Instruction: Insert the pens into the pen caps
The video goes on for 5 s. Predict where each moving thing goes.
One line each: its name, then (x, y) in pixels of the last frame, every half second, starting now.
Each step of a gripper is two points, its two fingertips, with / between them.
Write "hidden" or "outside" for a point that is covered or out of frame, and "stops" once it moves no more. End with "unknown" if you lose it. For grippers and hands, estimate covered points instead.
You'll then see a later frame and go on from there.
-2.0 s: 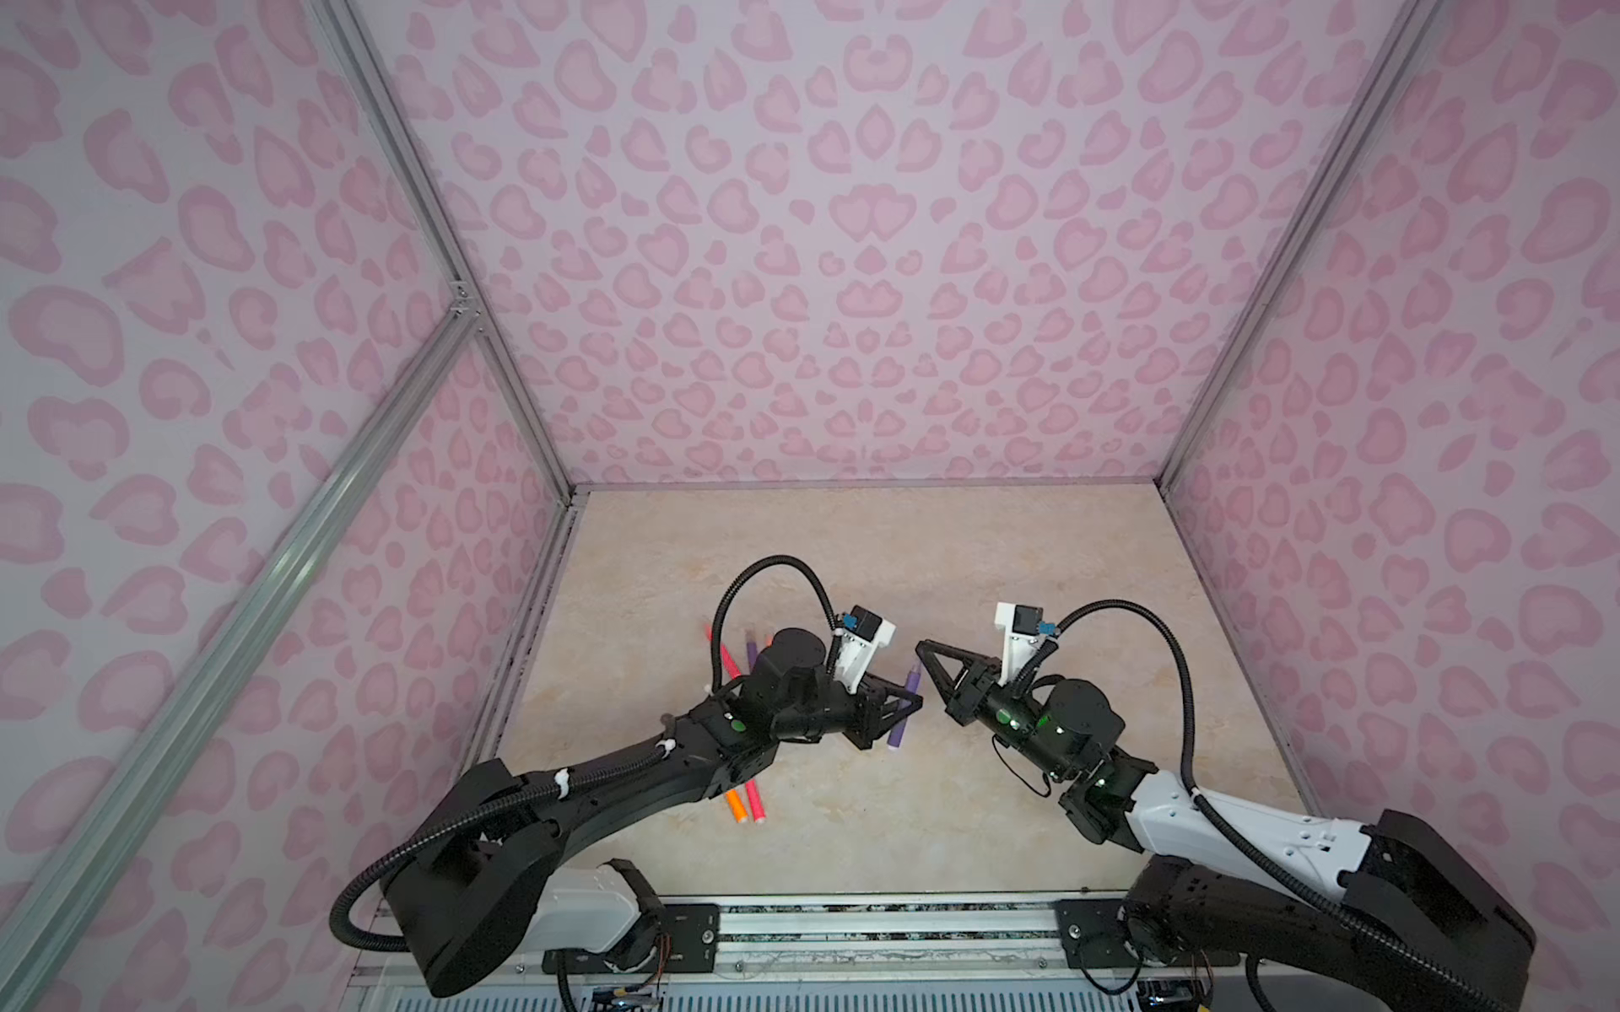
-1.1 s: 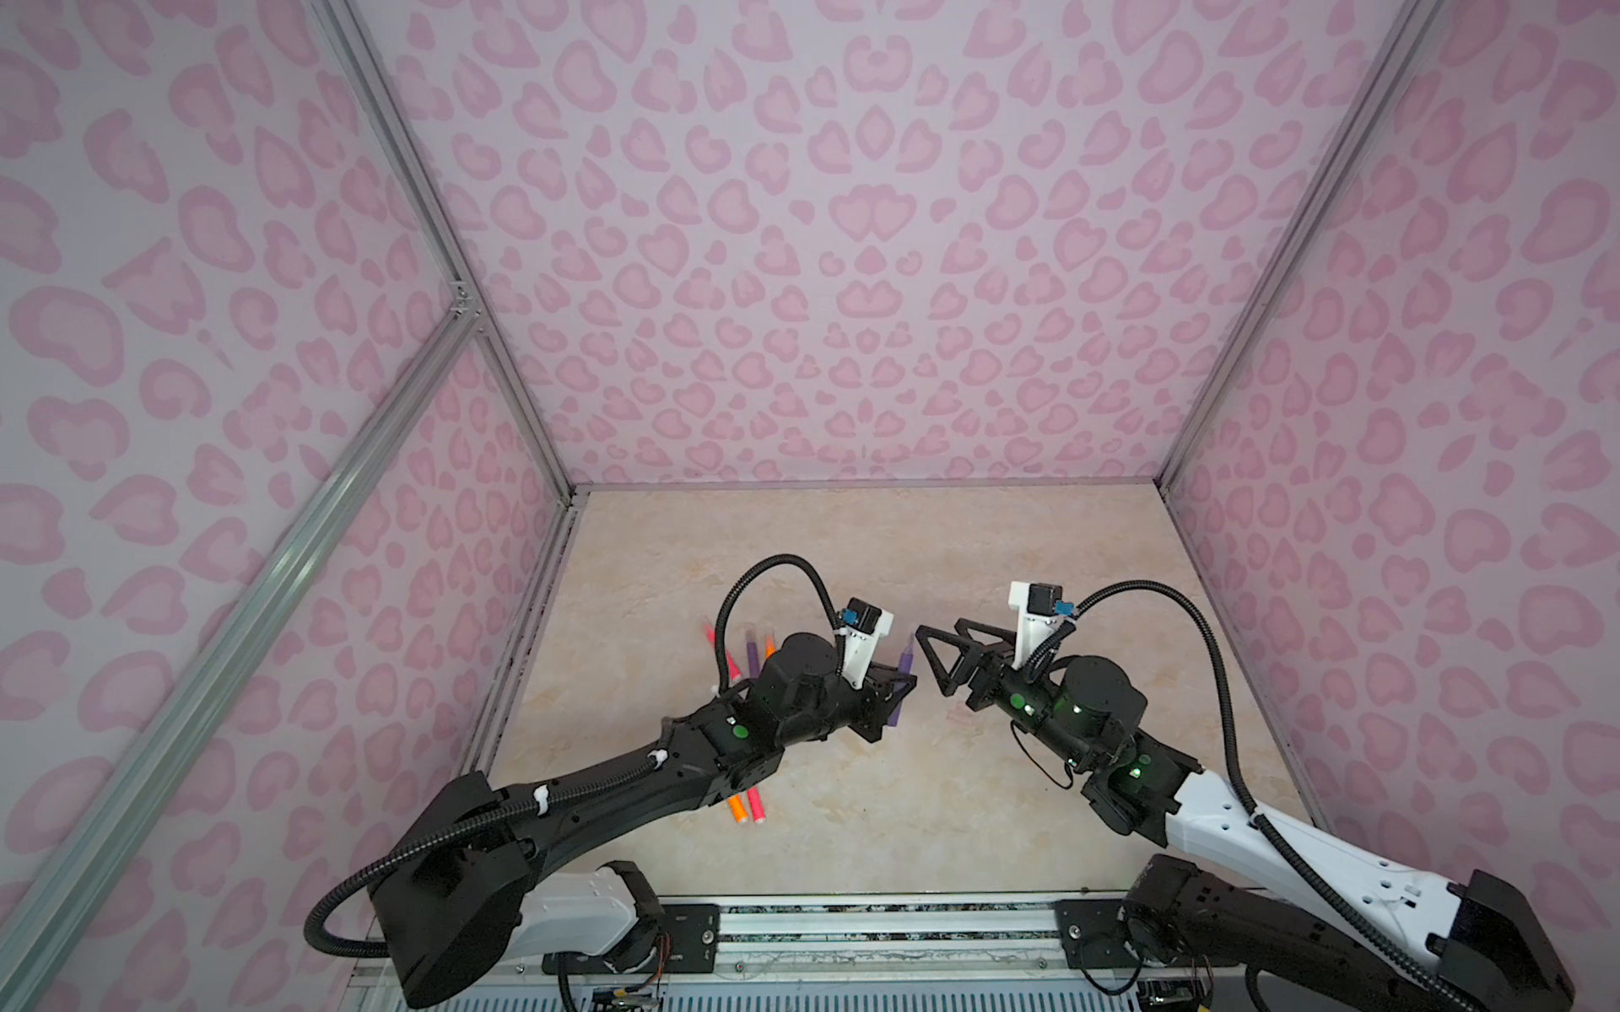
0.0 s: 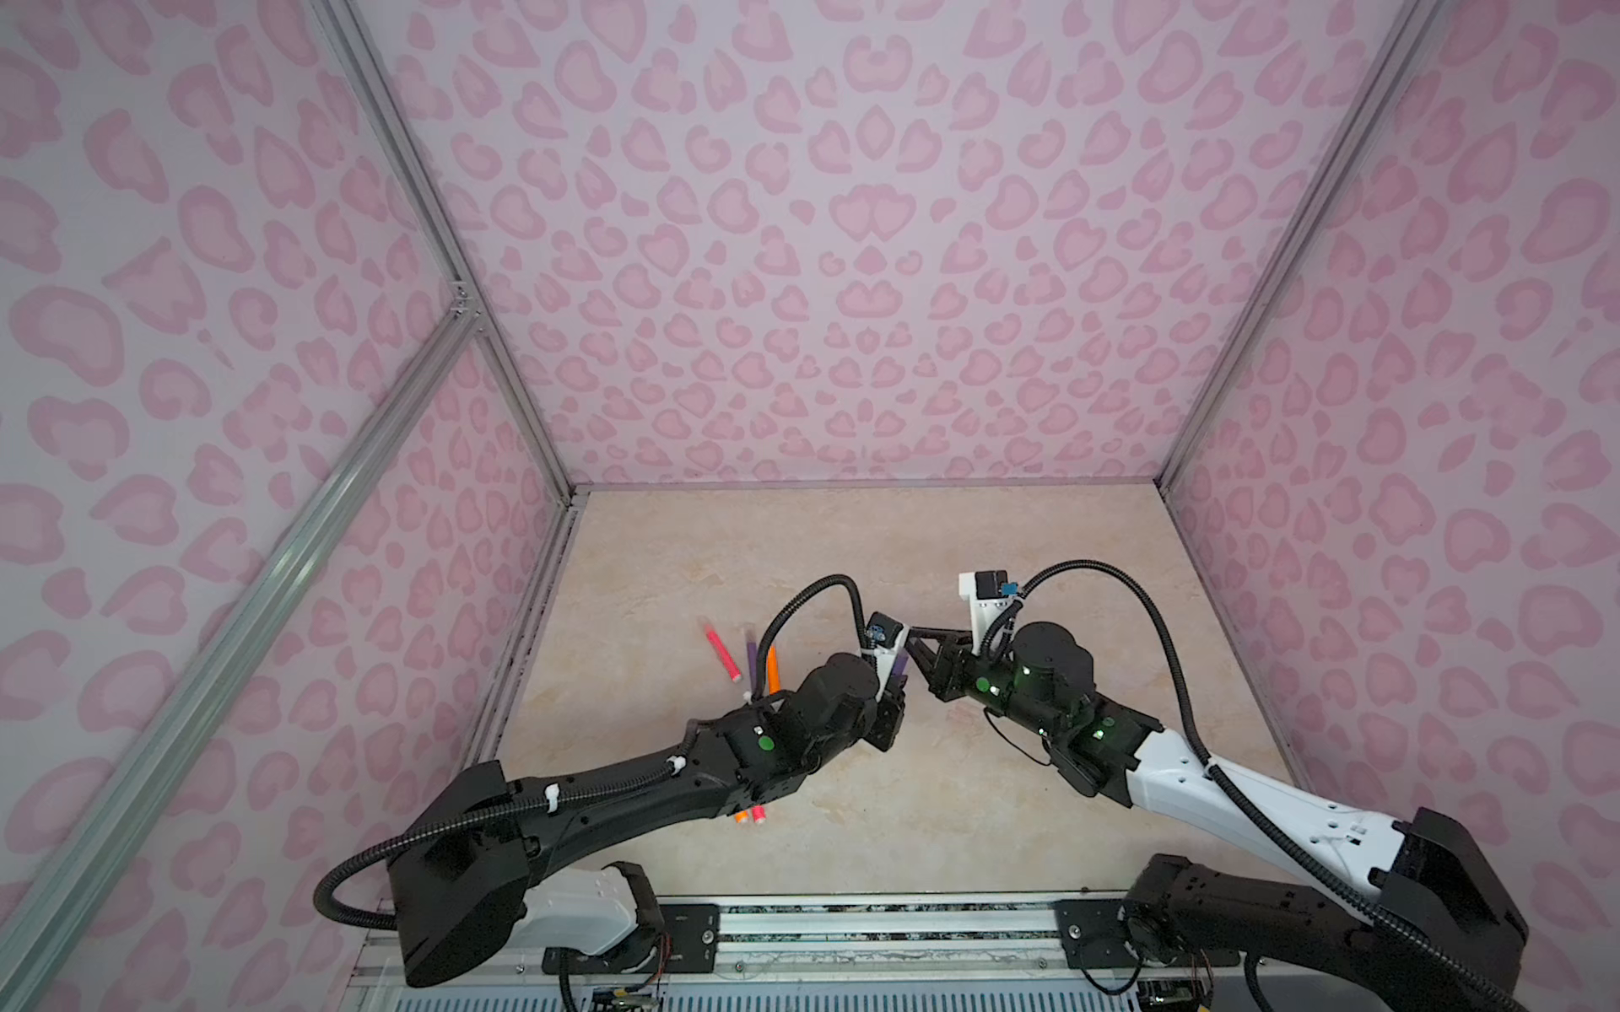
purple pen: (896, 678) (877, 680) (867, 684) (855, 692) (854, 706) (870, 711) (861, 706) (861, 684) (876, 679) stops
clear pen cap: (909, 640) (892, 642) hidden hidden (859, 661) (876, 668) hidden (868, 645) (881, 638) hidden hidden
robot's left gripper: (897, 674)/(906, 679) (885, 678)/(893, 683) (866, 676)/(874, 681) (858, 685)/(865, 689) (861, 689)/(867, 694) (879, 696)/(885, 701) (872, 706)/(879, 713) (879, 670)/(885, 676) (893, 674)/(900, 680) stops
robot's right gripper: (900, 634)/(906, 633) (888, 638)/(891, 637) (873, 646)/(878, 645) (863, 653)/(867, 653) (853, 652)/(856, 650) (870, 663)/(874, 661) (878, 690)/(883, 689) (890, 742)/(891, 740) (910, 668)/(937, 654) (871, 633)/(906, 623) (880, 626)/(896, 622)

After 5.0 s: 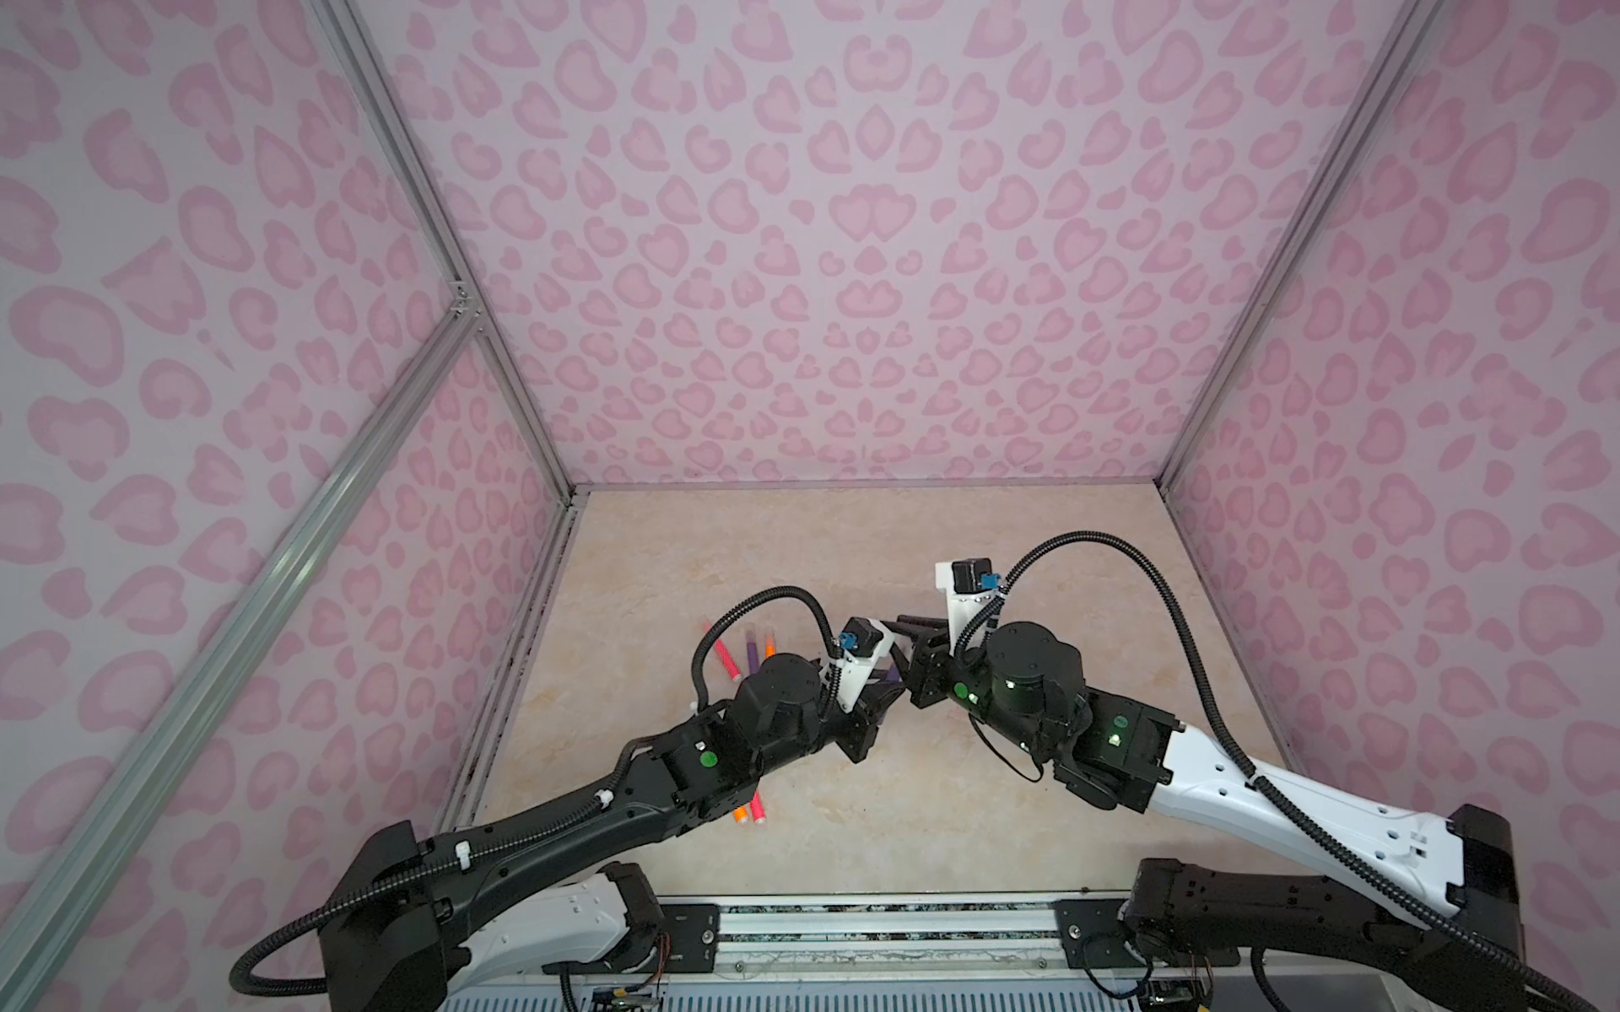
purple pen: (881, 686) (881, 690) (891, 709) (900, 732) (900, 724) (898, 709) (896, 694) (889, 708) (867, 656) hidden (787, 676)
clear pen cap: hidden hidden (904, 678) (914, 696) (916, 691) (916, 680) (916, 668) (915, 675) (881, 623) hidden hidden
robot's left gripper: (897, 679)/(905, 686) (893, 683)/(900, 690) (898, 695)/(904, 702) (915, 714)/(918, 721) (916, 693)/(920, 701) (900, 676)/(906, 685) (900, 674)/(906, 682) (908, 697)/(913, 704) (897, 618)/(904, 624) (795, 633)/(804, 634) (790, 655)/(798, 656)
robot's right gripper: (879, 626)/(895, 621) (886, 631)/(888, 630) (888, 647)/(892, 645) (898, 664)/(901, 660) (911, 654)/(915, 650) (908, 651)/(913, 648) (914, 647)/(919, 646) (919, 659)/(922, 657) (909, 665)/(950, 647) (937, 647)/(993, 641) (937, 651)/(997, 648)

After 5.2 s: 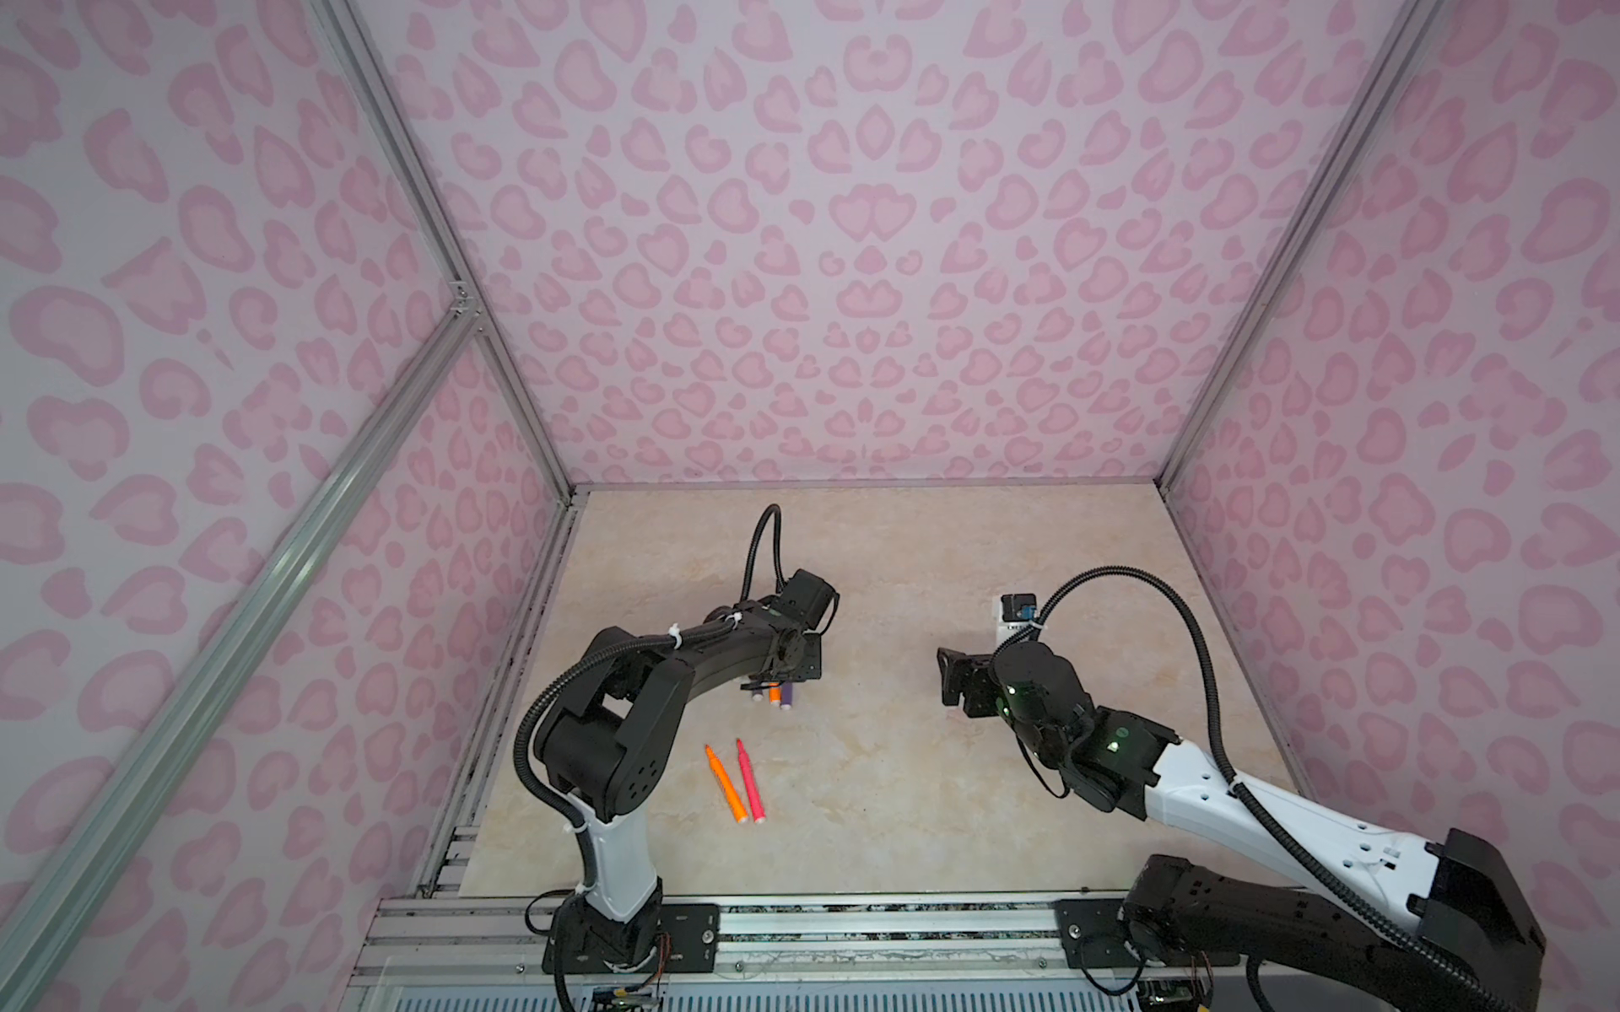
pink pen: (749, 779) (749, 779) (749, 779) (749, 779) (749, 779) (749, 779) (779, 727) (828, 640) (881, 663) (918, 666) (934, 680)
robot's left gripper: (786, 664)/(795, 664) (778, 660)/(813, 660) (717, 726)/(759, 715) (721, 780)/(759, 766) (739, 783)/(776, 773) (740, 788)/(768, 781) (749, 785)/(752, 784) (814, 669)/(821, 669) (876, 664)/(882, 667) (914, 672)/(920, 676) (930, 688)/(936, 693)
robot's right gripper: (941, 651)/(1002, 649) (940, 651)/(1002, 648) (943, 648)/(1005, 647) (936, 653)/(997, 652) (937, 654)/(998, 653) (937, 655)/(996, 655) (937, 655)/(996, 655) (940, 659)/(999, 658) (940, 667)/(971, 659) (909, 675)/(934, 666) (919, 667)/(935, 663)

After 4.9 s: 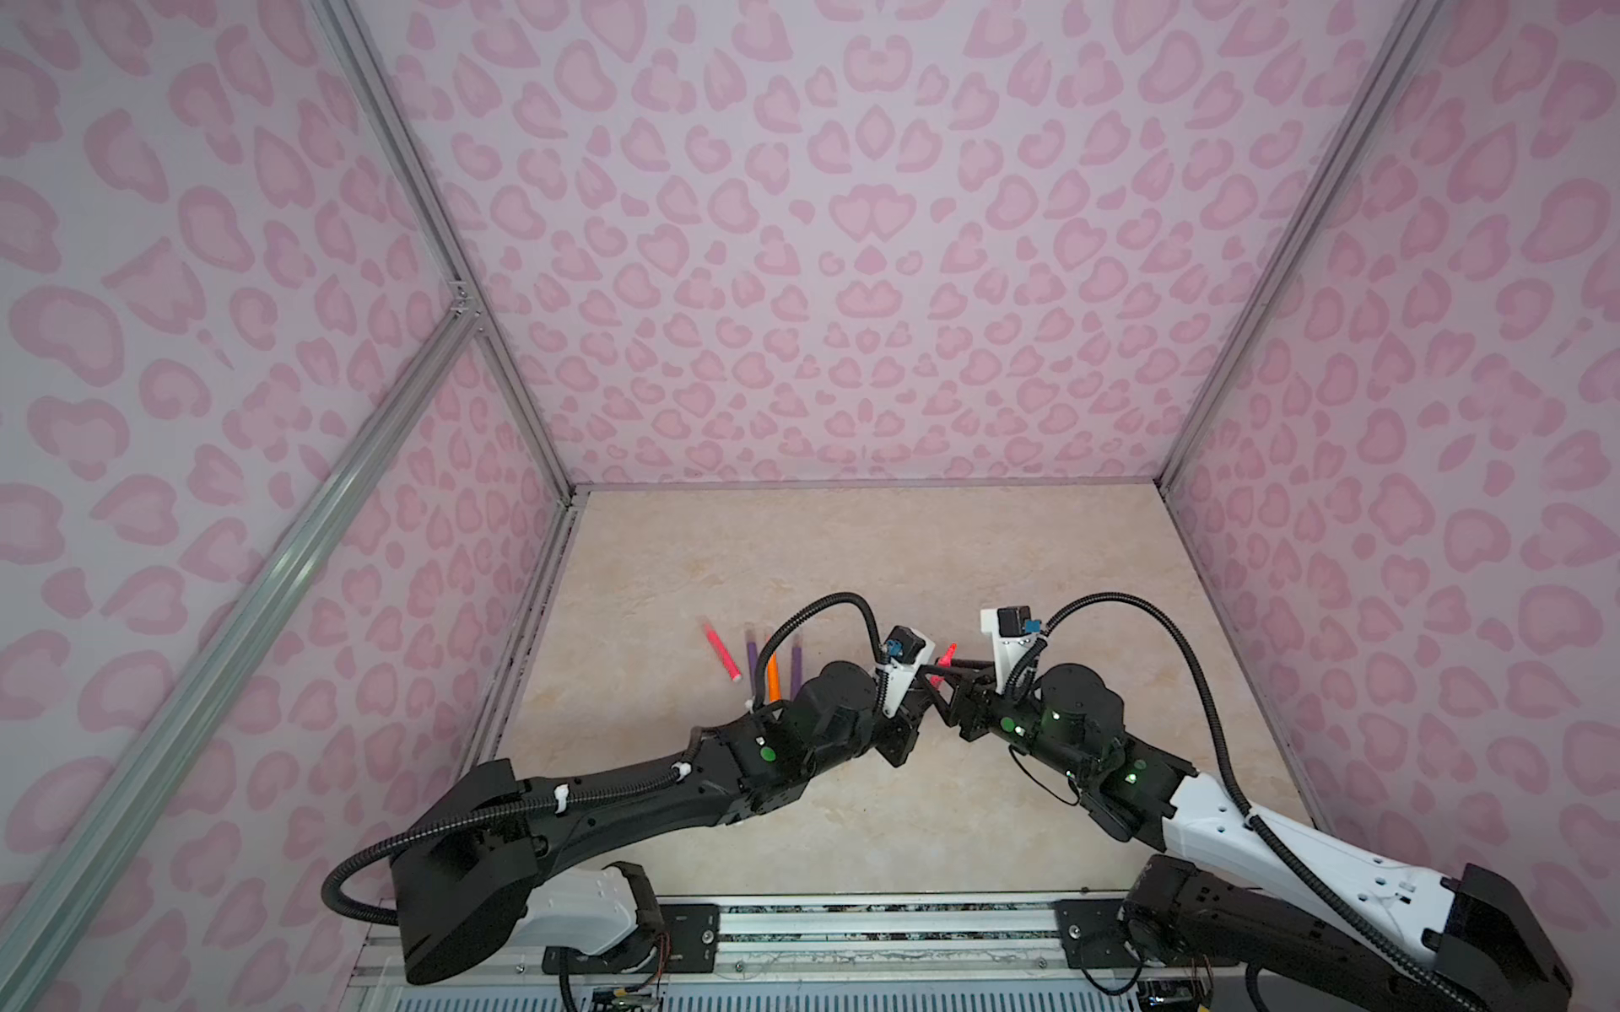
pink pen: (934, 681) (934, 678) (933, 679) (925, 677) (874, 655) (791, 625) (795, 624) stops
robot's left gripper: (930, 688)/(936, 693) (930, 688)/(936, 694) (922, 679)/(938, 693) (928, 684)/(936, 692) (846, 635)/(855, 638) (792, 627)/(801, 627) (794, 627)/(803, 627) (806, 627)/(815, 628) stops
robot's right gripper: (915, 670)/(934, 664) (926, 665)/(930, 664) (922, 669)/(926, 668) (917, 670)/(921, 668) (929, 663)/(963, 662) (944, 679)/(984, 684) (925, 689)/(933, 689) (937, 702)/(948, 700) (939, 712)/(952, 711) (940, 722)/(955, 721) (950, 723)/(968, 721)

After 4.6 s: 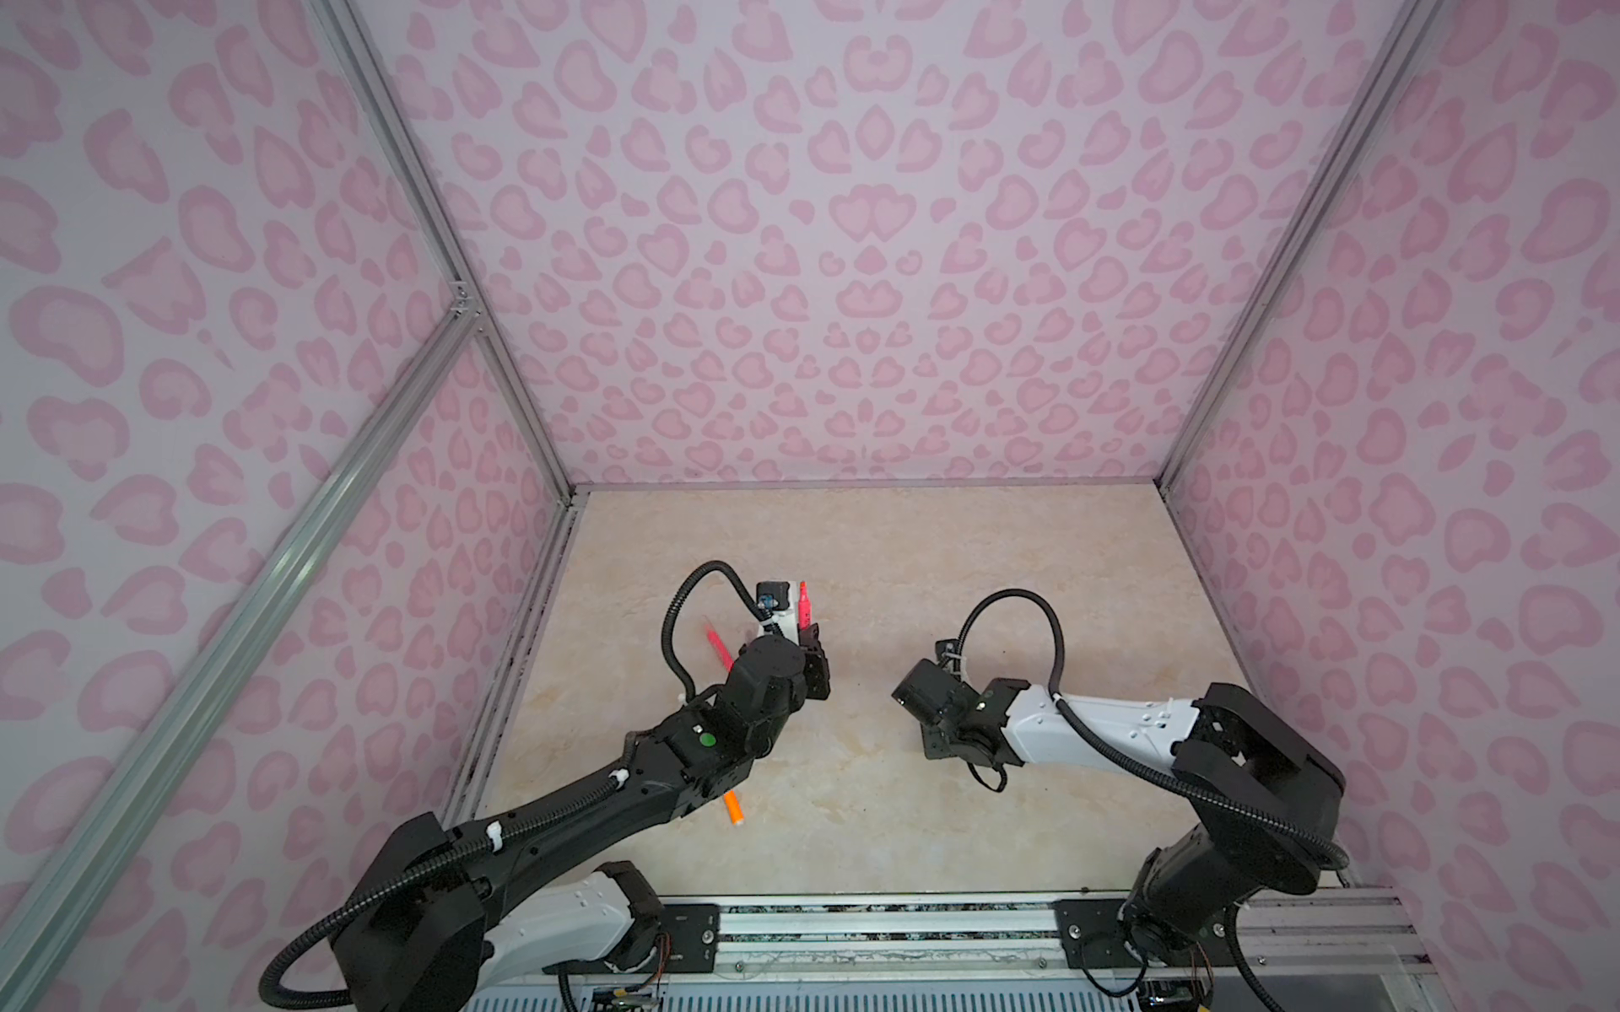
pink pen: (805, 622) (807, 622) (807, 622) (807, 622) (811, 624) (850, 640) (909, 665) (928, 673) (927, 673) (918, 674) (903, 679)
robot's left gripper: (807, 627)/(816, 627) (808, 627)/(818, 628) (810, 628)/(819, 629) (811, 628)/(820, 629) (813, 629)/(822, 630) (848, 639)/(856, 642) (926, 678)/(933, 683) (946, 686)/(952, 691) (940, 681)/(946, 686) (928, 677)/(935, 682) (910, 672)/(917, 676)
robot's right gripper: (944, 725)/(959, 723) (953, 719)/(972, 717) (955, 722)/(974, 722) (957, 720)/(968, 720) (959, 719)/(963, 719) (968, 618)/(972, 618) (991, 596)/(994, 597) (969, 599)/(972, 599) (951, 604)/(954, 604) (936, 609)/(938, 609) (913, 619)/(915, 618)

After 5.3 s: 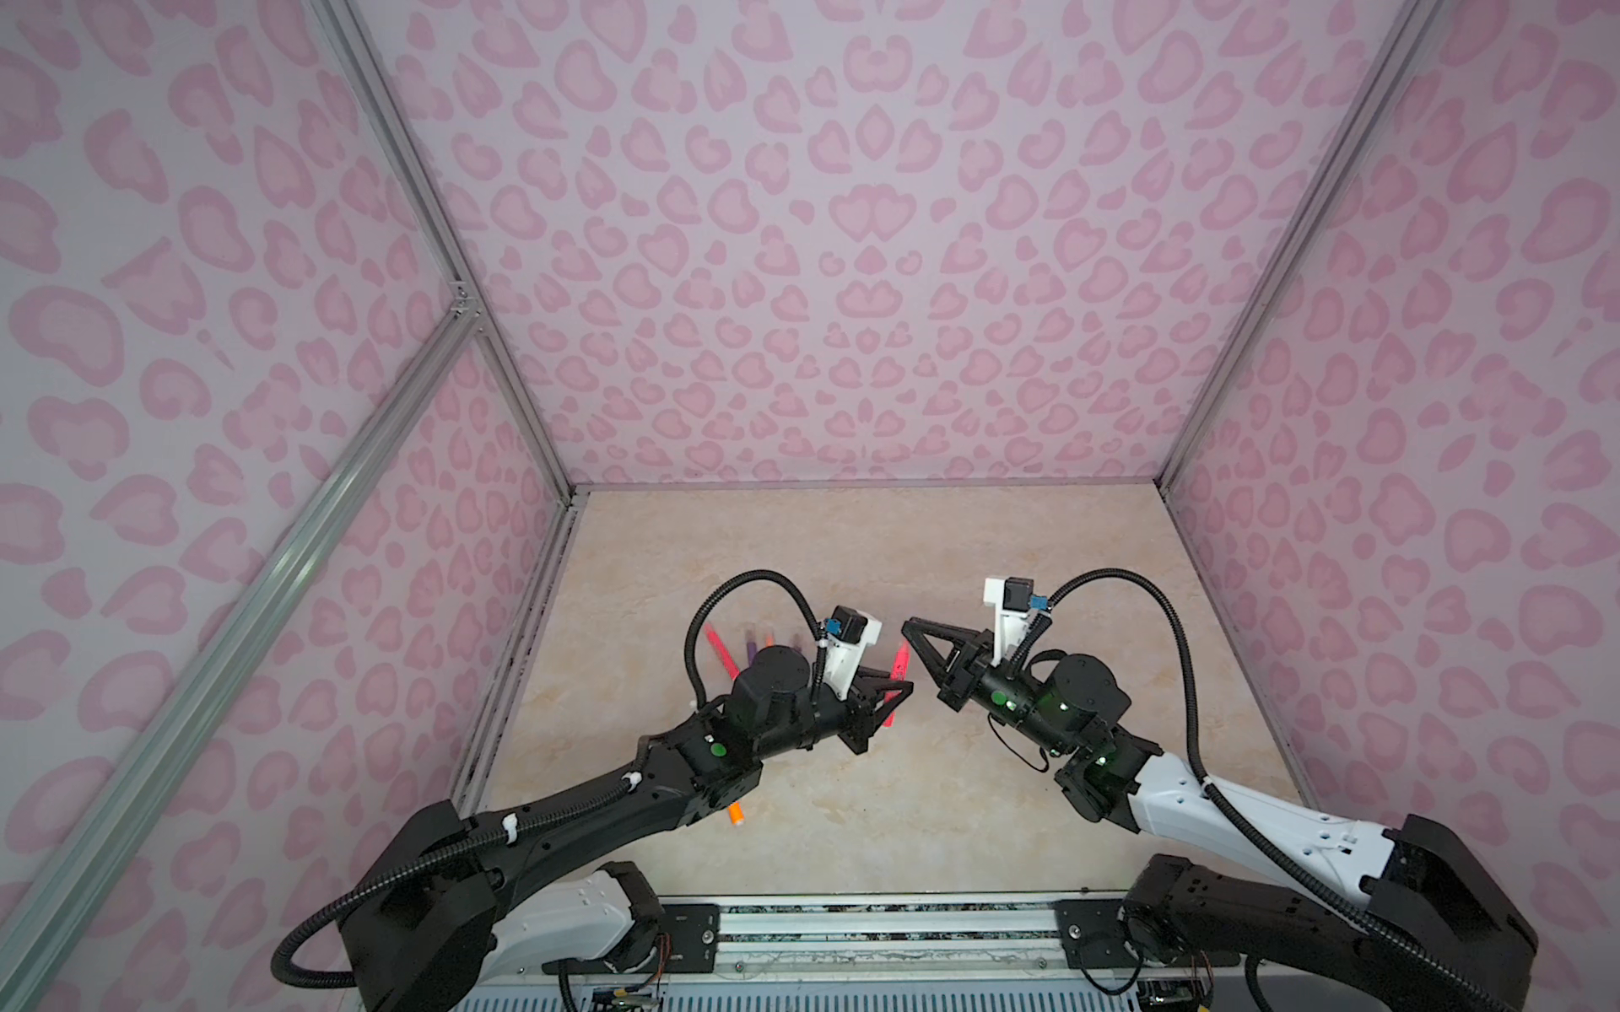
pink pen: (896, 683) (902, 677) (904, 671) hidden hidden (883, 678) (881, 688) (873, 698) hidden (848, 746) (846, 732)
robot's left gripper: (906, 682)/(912, 687) (912, 676)/(918, 681) (910, 668)/(918, 674) (914, 668)/(923, 674) (902, 664)/(911, 670) (891, 673)/(899, 679) (902, 693)/(908, 699) (878, 695)/(885, 702) (856, 699)/(864, 706) (853, 733)/(860, 739) (851, 724)/(858, 730)
robot's right gripper: (905, 626)/(907, 625) (905, 619)/(907, 618) (917, 612)/(945, 605) (912, 607)/(929, 605) (905, 609)/(908, 609) (888, 619)/(891, 618) (890, 632)/(893, 630) (879, 649)/(884, 649) (869, 662)/(874, 663) (853, 679)/(858, 679) (851, 680)/(856, 680)

